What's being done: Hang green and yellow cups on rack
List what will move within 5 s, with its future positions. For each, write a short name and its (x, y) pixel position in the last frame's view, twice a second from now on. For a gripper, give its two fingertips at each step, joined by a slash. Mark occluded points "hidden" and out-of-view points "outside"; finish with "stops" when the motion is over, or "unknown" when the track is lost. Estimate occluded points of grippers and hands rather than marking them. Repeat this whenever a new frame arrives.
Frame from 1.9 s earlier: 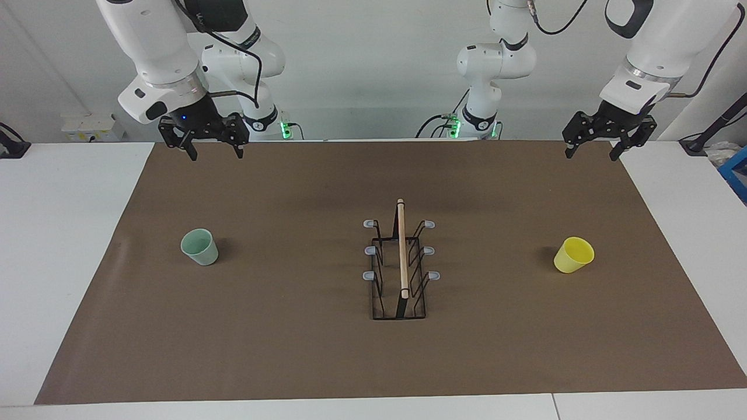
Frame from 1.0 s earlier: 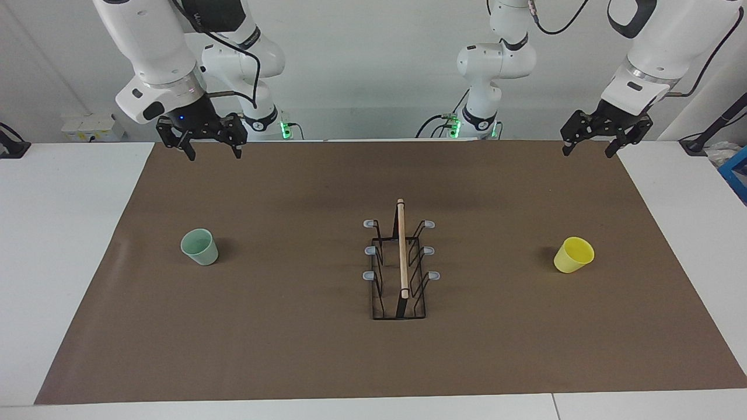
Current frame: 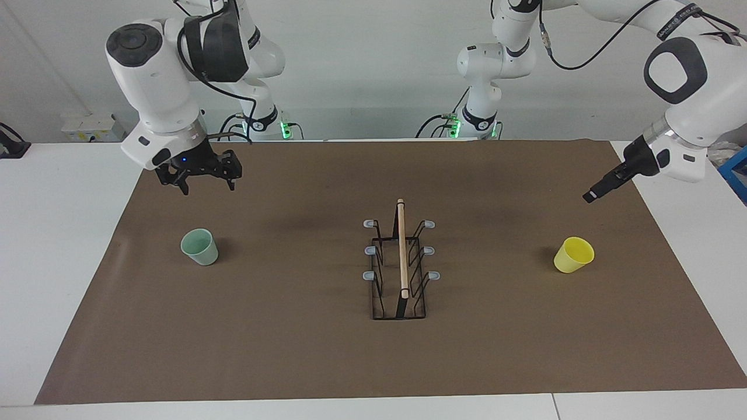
yellow cup: (573, 254) (573, 254) (573, 254) (573, 254) (573, 255) (571, 256) (569, 259) (575, 258) (586, 245) (578, 227) (529, 215)
robot's left gripper: (589, 198)/(610, 183) (614, 241)/(611, 213) (644, 272)/(626, 242) (632, 287)/(612, 258) (601, 271)/(580, 245) (583, 277)/(559, 252) (577, 280)/(553, 256) (579, 279)/(561, 261) (599, 269)/(583, 252) (586, 246)/(582, 230) (524, 230)/(536, 217)
robot's right gripper: (188, 188)/(231, 185) (202, 220)/(241, 211) (186, 230)/(214, 206) (184, 235)/(200, 207) (205, 256)/(212, 226) (218, 263)/(223, 234) (224, 265)/(227, 238) (211, 269)/(210, 241) (207, 272)/(204, 245) (202, 271)/(199, 249) (202, 270)/(199, 251)

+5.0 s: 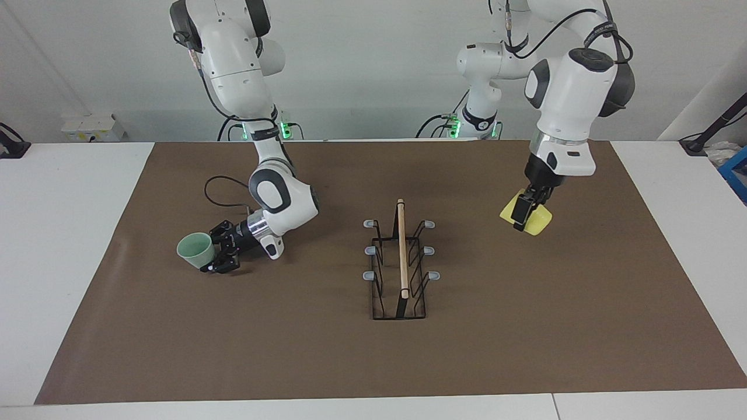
green cup: (196, 250) (188, 239) (210, 225) (237, 213) (273, 198) (304, 193) (356, 196) (362, 207) (373, 215) (376, 218) (375, 228)
yellow cup: (526, 215) (481, 224) (451, 222) (447, 221) (448, 233) (436, 231) (431, 222) (425, 230) stops
robot's left gripper: (522, 230)/(534, 217) (468, 236)/(487, 232) (436, 230)/(456, 231) (439, 232)/(460, 234) (437, 242)/(459, 243) (421, 239)/(442, 239) (418, 233)/(440, 232) (421, 223)/(452, 217) (463, 211)/(498, 208) (535, 176)/(575, 178) (557, 160)/(599, 162)
robot's right gripper: (202, 270)/(199, 251) (196, 265)/(198, 244) (219, 239)/(229, 219) (248, 228)/(261, 206) (275, 213)/(287, 191) (318, 200)/(333, 179) (358, 201)/(372, 183) (363, 217)/(379, 199) (376, 219)/(391, 201) (378, 226)/(392, 207) (375, 238)/(388, 220)

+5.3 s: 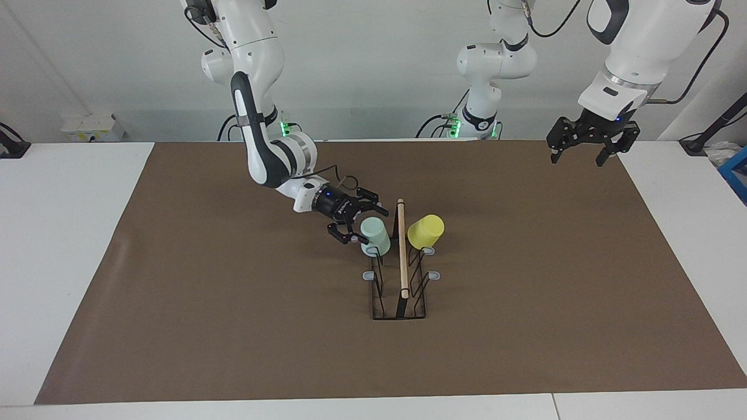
robot's right gripper: (371, 241)/(388, 217) (365, 245)/(384, 220) (350, 251)/(370, 227) (320, 250)/(339, 229) (276, 255)/(292, 234) (262, 235)/(277, 208) (237, 197)/(262, 169) (209, 165)/(243, 145) (199, 161)/(235, 142) (188, 159)/(227, 143) (203, 155)/(243, 141)

